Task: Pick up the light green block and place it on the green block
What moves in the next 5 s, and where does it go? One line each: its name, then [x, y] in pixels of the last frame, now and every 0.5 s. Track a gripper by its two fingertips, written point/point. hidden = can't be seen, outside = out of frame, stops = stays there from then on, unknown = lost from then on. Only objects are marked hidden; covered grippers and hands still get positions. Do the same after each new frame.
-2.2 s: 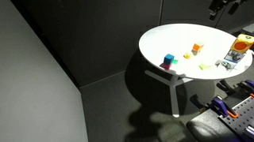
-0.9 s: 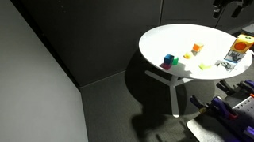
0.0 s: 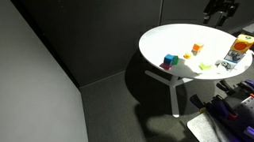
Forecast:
gripper: [219, 26]/[206, 25] [213, 28]/[200, 27] [211, 26]/[198, 26] [211, 26]/[198, 26] [209, 34]/[196, 34] [208, 42]/[196, 44] [208, 47]/[197, 49] [210, 52]/[198, 54] [211, 57]/[199, 58] [214, 59]/[202, 61] [214, 61]/[202, 63]

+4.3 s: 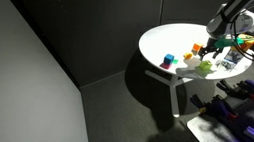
light green block: [205, 66] [205, 66] [205, 66] [205, 66] [205, 66] [202, 65] [200, 62] [197, 56] [193, 52] [189, 52] [186, 51]
gripper: [213, 58]/[201, 60] [215, 60]/[203, 62] [214, 62]/[202, 63] [213, 63]/[201, 65] [209, 64]/[202, 65] [207, 63]/[200, 65] [204, 60]/[198, 61] [201, 54]/[195, 56] [198, 51]/[191, 52] [193, 50]/[187, 51] [190, 50]/[183, 51]

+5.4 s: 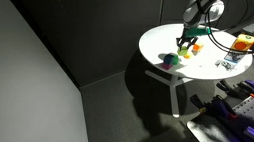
light green block: [183, 51] [179, 52] [176, 53] stops
gripper: [187, 50]/[180, 50] [183, 51]/[176, 51] [180, 52]/[174, 52] [179, 53]/[172, 53] [179, 53]/[173, 54] [182, 52]/[171, 52] [181, 50]/[169, 50] [181, 45]/[170, 45] [185, 43]/[174, 43] [195, 42]/[182, 43] [205, 39]/[193, 42]

